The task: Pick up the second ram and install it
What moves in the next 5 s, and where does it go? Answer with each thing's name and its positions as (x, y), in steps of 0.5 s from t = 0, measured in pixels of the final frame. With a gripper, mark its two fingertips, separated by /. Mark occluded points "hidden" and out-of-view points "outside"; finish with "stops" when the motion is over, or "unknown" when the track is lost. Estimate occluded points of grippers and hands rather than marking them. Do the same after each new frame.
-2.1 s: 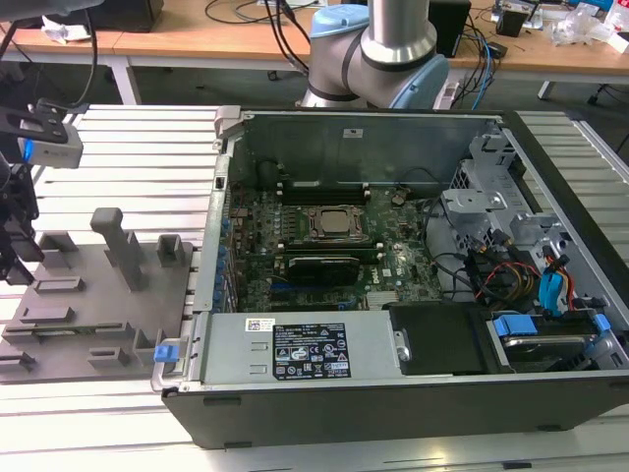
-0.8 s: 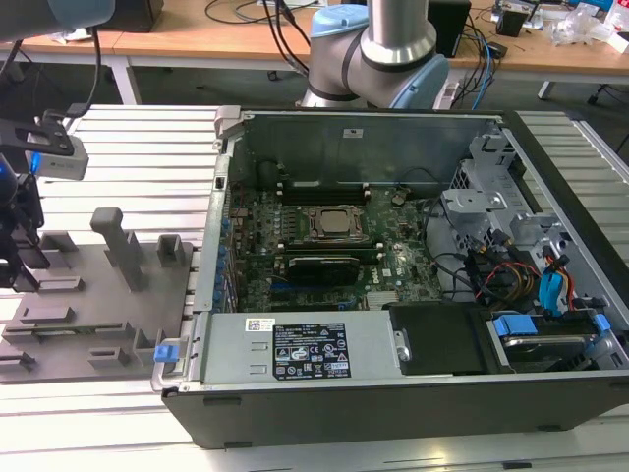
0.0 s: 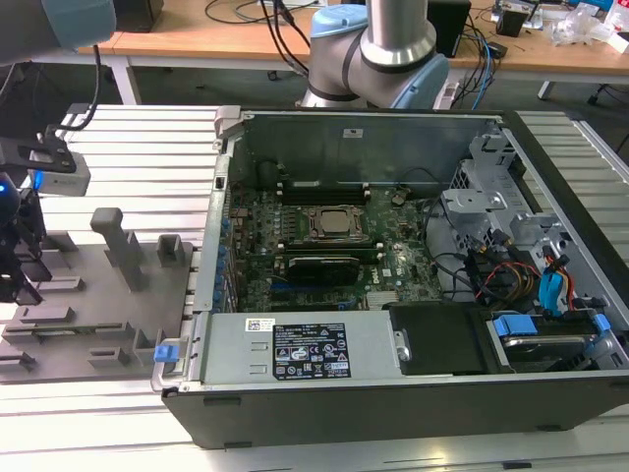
black robot gripper: (49, 277)/(39, 301) (54, 282)/(44, 306) (58, 288)/(50, 312) (62, 294)/(53, 317) (65, 299)/(56, 322) (67, 303)/(58, 326) (69, 307)/(60, 330) (70, 309)/(61, 331) (71, 310)/(63, 332) stops

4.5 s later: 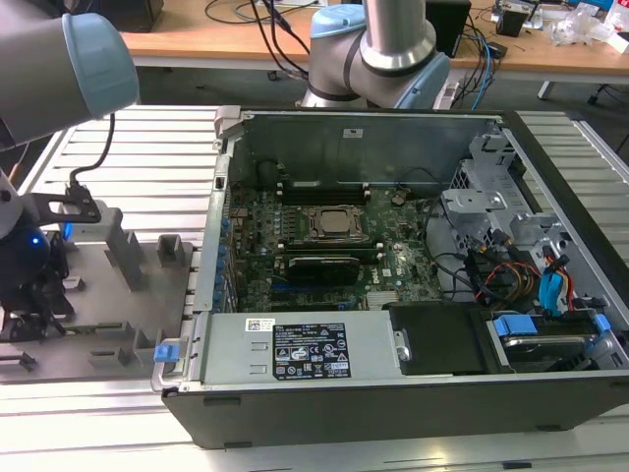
black robot gripper: (72, 312)/(64, 333) (73, 313)/(65, 335) (74, 314)/(66, 336) (75, 316)/(67, 338) (76, 318)/(68, 340) (77, 320)/(70, 340) (77, 322)/(72, 337) stops

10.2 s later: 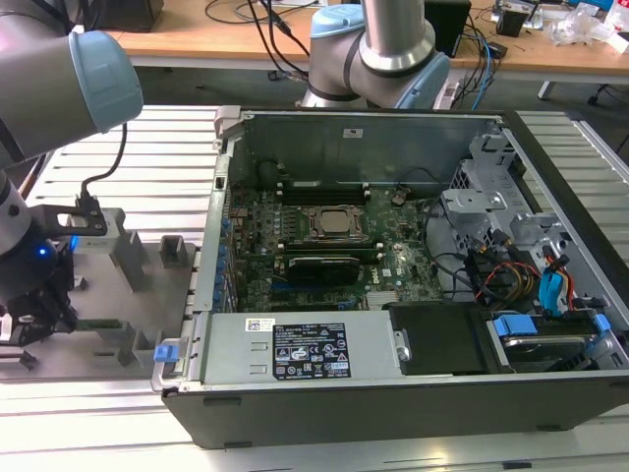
green RAM stick: (76, 325) (74, 324) (72, 322) (71, 321) (70, 320) (70, 320) (70, 320) (69, 318) (69, 317) (67, 315) (66, 313)
black robot gripper: (75, 321)/(73, 328) (74, 319)/(72, 327) (73, 317)/(71, 325) (72, 316)/(70, 324) (71, 315)/(69, 323) (71, 315)/(69, 323) (71, 315)/(69, 323) (70, 314)/(68, 321) (69, 312)/(67, 320) (67, 310)/(65, 318) (65, 308)/(63, 316)

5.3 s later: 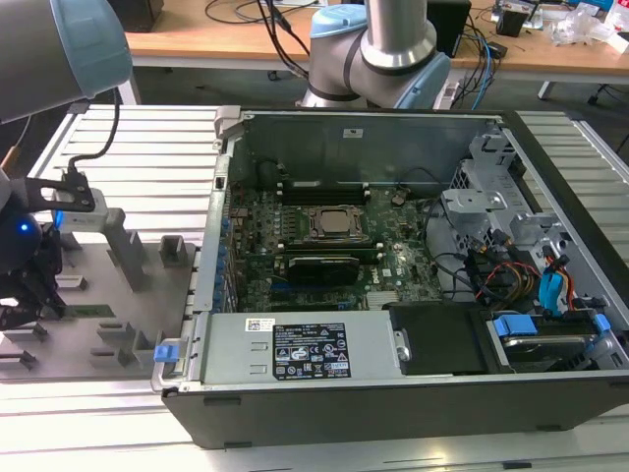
green RAM stick: (65, 312) (63, 309) (61, 307) (59, 304) (57, 302) (55, 299) (53, 296) (51, 293) (49, 290) (47, 287) (45, 285)
black robot gripper: (64, 307)/(62, 315) (62, 304)/(60, 312) (60, 302)/(58, 310) (58, 299)/(56, 307) (55, 296)/(53, 304) (53, 293)/(51, 301) (51, 290)/(49, 298) (48, 287)/(46, 295) (46, 284)/(44, 292) (43, 281)/(41, 289) (41, 279)/(39, 286)

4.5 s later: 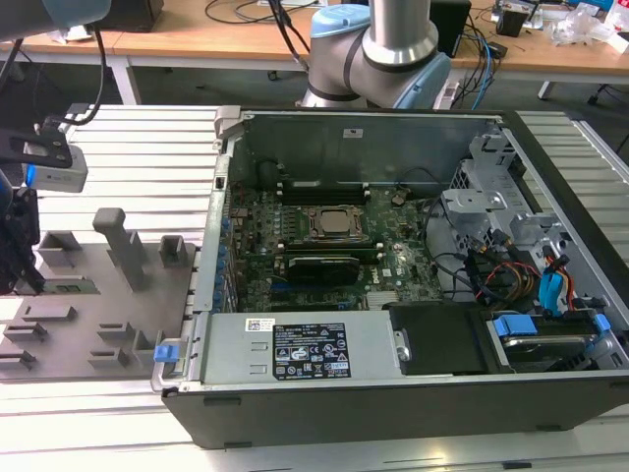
green RAM stick: (47, 287) (45, 285) (43, 282) (40, 279) (36, 274) (27, 262) (21, 253) (18, 247) (14, 233) (11, 219) (7, 205)
black robot gripper: (43, 281)/(41, 289) (41, 279)/(39, 286) (38, 276)/(36, 284) (35, 273)/(33, 281) (31, 268)/(30, 276) (21, 256)/(19, 264) (14, 247)/(12, 255) (9, 241)/(7, 249) outside outside outside

